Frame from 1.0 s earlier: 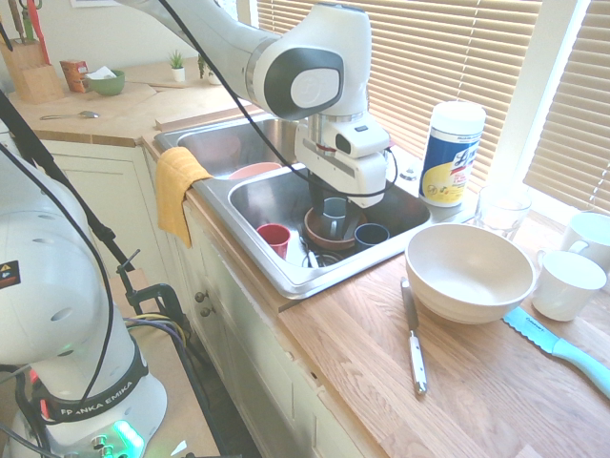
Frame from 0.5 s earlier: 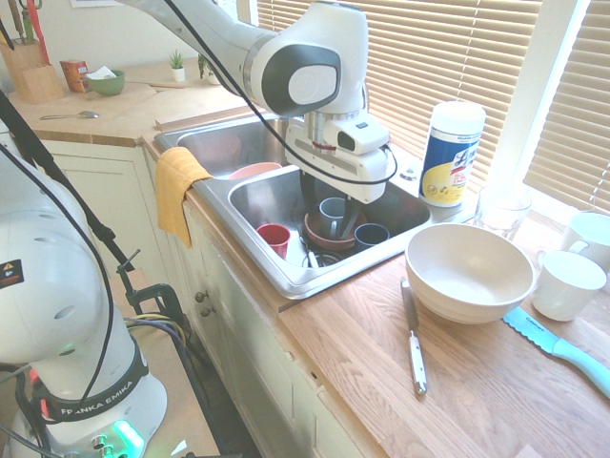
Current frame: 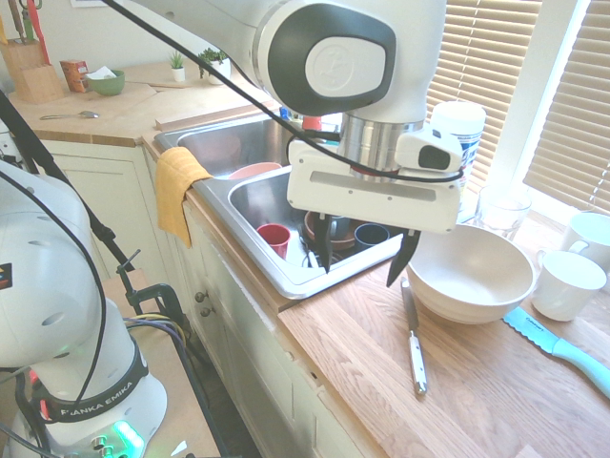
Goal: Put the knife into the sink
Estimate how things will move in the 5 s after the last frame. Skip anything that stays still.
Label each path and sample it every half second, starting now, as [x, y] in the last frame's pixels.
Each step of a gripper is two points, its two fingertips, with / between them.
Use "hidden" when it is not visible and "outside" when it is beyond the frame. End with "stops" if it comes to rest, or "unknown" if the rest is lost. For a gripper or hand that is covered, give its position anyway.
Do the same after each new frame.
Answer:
white-handled table knife: [413, 335] [413, 335] [413, 335] [413, 335] [413, 335] [414, 334] [419, 331] [411, 318] [373, 267] [337, 217] [327, 201]
gripper: [385, 272]/[329, 260] [423, 326]/[364, 313] [446, 362]/[388, 348] [450, 372]/[391, 358] [445, 374]/[392, 362] [435, 369]/[402, 362] [424, 364]/[414, 362] [415, 355]/[411, 354] [357, 312]/[354, 311] [335, 233]/[332, 232] [307, 193]/[305, 193]

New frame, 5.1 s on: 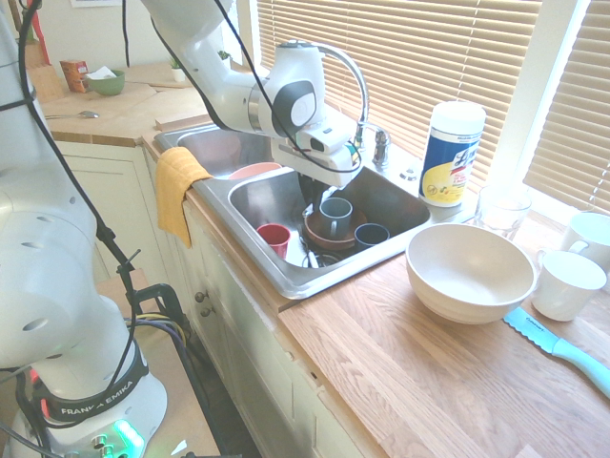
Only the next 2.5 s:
white-handled table knife: [324, 197] [341, 214] [345, 228] [344, 232] [342, 239] [341, 239]
gripper: [315, 202]/[313, 201] [320, 222]/[319, 221] [321, 236]/[321, 235] [324, 247]/[323, 245] [324, 247]/[323, 246] [331, 242]/[323, 235]

